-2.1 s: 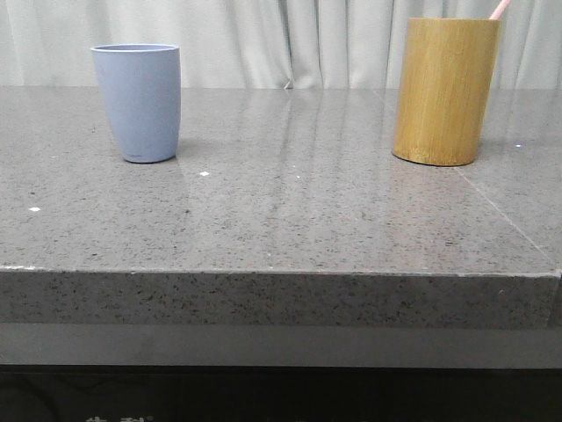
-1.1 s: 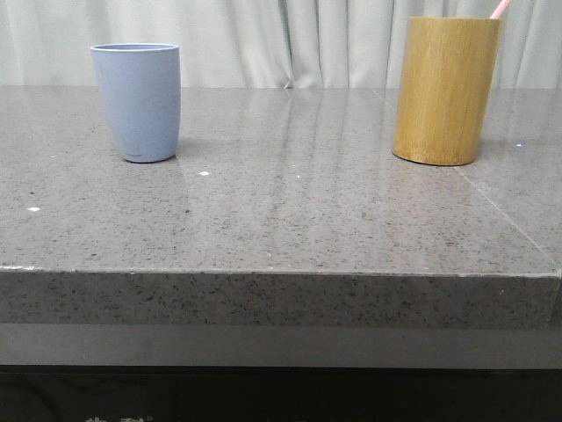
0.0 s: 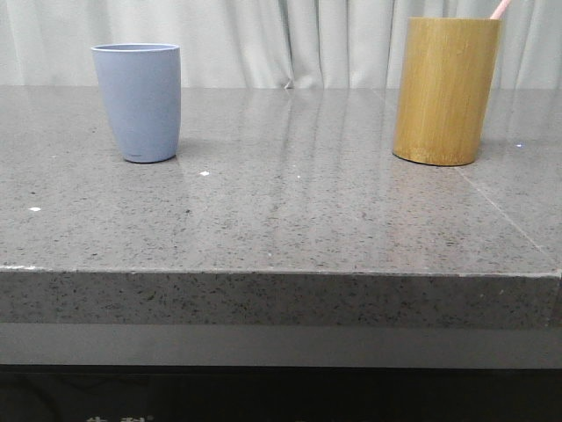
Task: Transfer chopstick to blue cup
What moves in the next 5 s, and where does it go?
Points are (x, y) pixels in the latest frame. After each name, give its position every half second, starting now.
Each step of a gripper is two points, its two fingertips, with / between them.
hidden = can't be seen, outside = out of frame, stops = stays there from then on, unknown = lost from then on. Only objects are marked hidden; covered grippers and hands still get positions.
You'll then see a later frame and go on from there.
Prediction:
blue cup: (140, 102) (140, 102) (140, 102) (140, 102) (141, 101) (194, 82) (269, 67) (294, 104) (294, 110) stops
black gripper: outside outside outside (66, 27)/(127, 35) (89, 64)/(121, 69) (150, 52)/(162, 54) (223, 36)/(236, 37) (251, 73)/(268, 75) (252, 75)/(283, 75) outside outside

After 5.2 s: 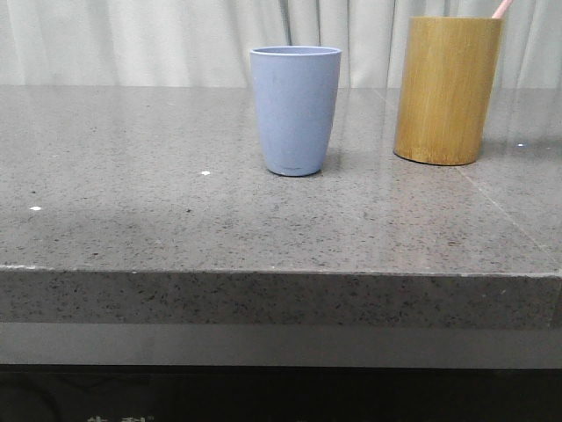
pink chopstick: (488, 31) (486, 29) (459, 9) hidden hidden (322, 29) (321, 38) (315, 39) stops

